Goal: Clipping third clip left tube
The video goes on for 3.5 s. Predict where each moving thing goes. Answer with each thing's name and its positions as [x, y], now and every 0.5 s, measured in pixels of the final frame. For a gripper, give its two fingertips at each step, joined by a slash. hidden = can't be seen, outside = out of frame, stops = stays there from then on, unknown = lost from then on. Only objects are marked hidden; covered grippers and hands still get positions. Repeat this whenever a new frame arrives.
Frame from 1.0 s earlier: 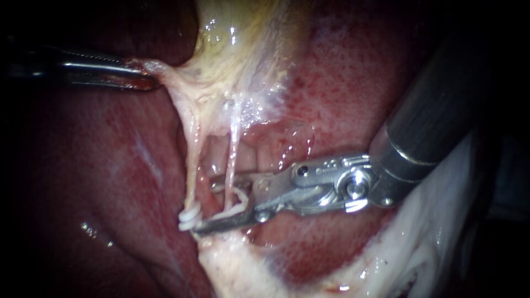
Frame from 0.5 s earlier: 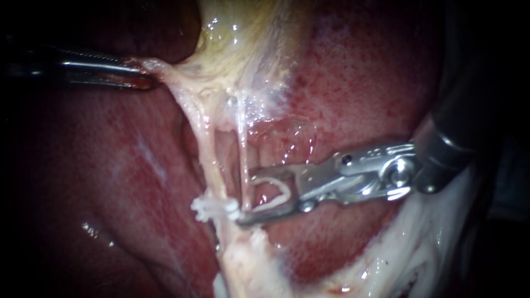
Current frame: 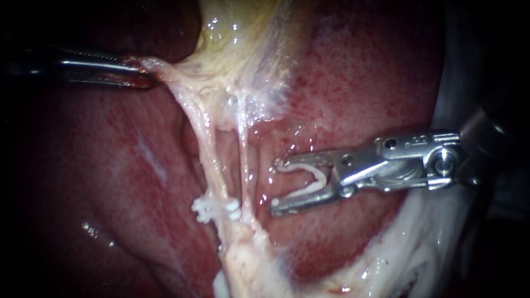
white surgical clip: [302, 181] [272, 189] [254, 187] [256, 183] [217, 183] [203, 176] [199, 167] [199, 161]
right gripper: [274, 164]/[271, 209] [246, 170]/[236, 214] [229, 171]/[223, 212] [232, 166]/[224, 206] [192, 166]/[183, 204] [174, 162]/[165, 198] [169, 155]/[163, 185] [167, 156]/[165, 170]

